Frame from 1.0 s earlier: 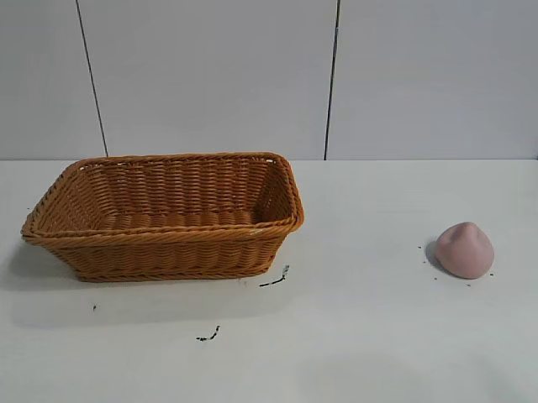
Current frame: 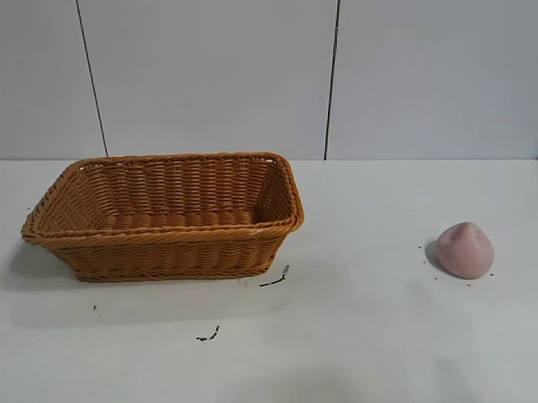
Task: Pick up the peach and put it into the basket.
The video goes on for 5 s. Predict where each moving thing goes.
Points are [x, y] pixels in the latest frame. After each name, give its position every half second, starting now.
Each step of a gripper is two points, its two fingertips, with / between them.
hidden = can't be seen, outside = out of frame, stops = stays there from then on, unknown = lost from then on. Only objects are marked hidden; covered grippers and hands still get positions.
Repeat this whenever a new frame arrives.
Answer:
pink peach: [464, 250] [464, 250] [464, 250] [464, 250] [466, 238] [451, 176] [336, 155] [221, 133] [179, 176] [183, 208] [185, 219]
black robot gripper: outside [512, 92]/[536, 90] [438, 192]/[519, 192] [435, 247]/[502, 242] [459, 241]/[489, 229] [449, 179]/[476, 163] [334, 158]/[360, 141] [219, 138]/[244, 119] [168, 160]/[202, 143] [149, 139]/[214, 124] [255, 99]/[326, 93]

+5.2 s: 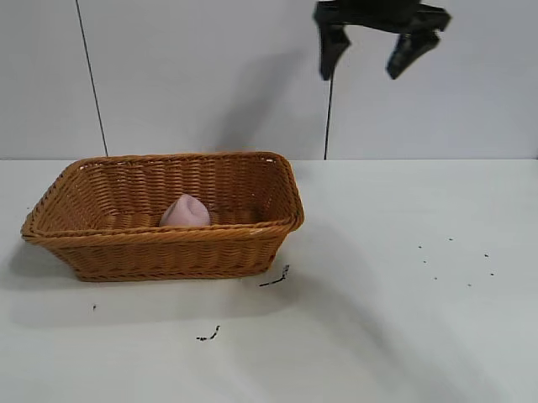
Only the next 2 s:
black robot gripper: [326, 79]/[393, 77] [422, 79]/[494, 84] [487, 29]/[536, 35] outside outside

